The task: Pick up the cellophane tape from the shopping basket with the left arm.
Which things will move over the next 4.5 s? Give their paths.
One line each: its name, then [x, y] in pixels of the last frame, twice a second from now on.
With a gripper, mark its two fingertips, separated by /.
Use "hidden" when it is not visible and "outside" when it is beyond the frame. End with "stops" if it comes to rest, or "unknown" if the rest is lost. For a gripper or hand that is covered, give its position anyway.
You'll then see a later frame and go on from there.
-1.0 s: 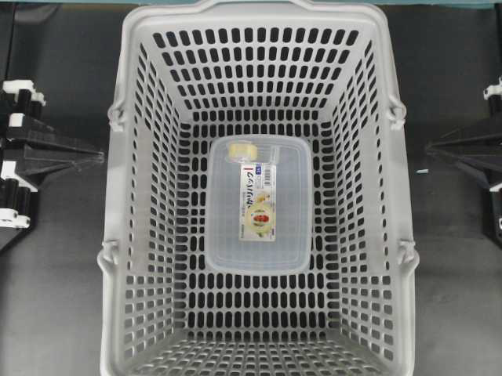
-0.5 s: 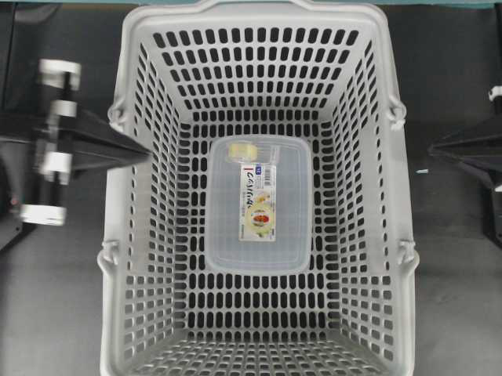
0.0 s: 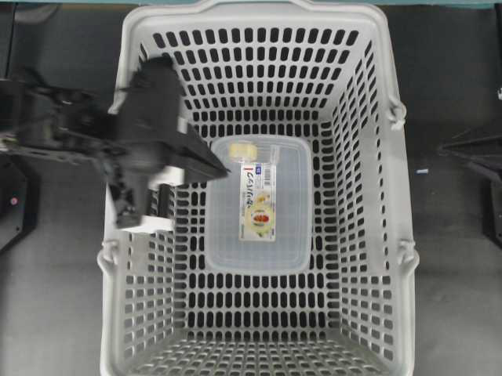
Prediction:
yellowish cellophane tape roll: [260, 218] [260, 218] [260, 218] [260, 218] [260, 218] [264, 209] [261, 197] stops
robot's left gripper: [230, 171]/[229, 177] [257, 172]/[254, 205] [263, 182]/[259, 238] [271, 190]/[267, 244] [266, 195]/[263, 238] [274, 188]/[270, 224] [267, 172]/[263, 213] [267, 175]/[263, 216] stops
robot's right gripper: [464, 149]/[463, 132] [466, 177]/[460, 108] [468, 176]/[462, 107] [468, 176]/[462, 107] [468, 176]/[462, 107] [470, 176]/[464, 107] [472, 179]/[465, 109] stops

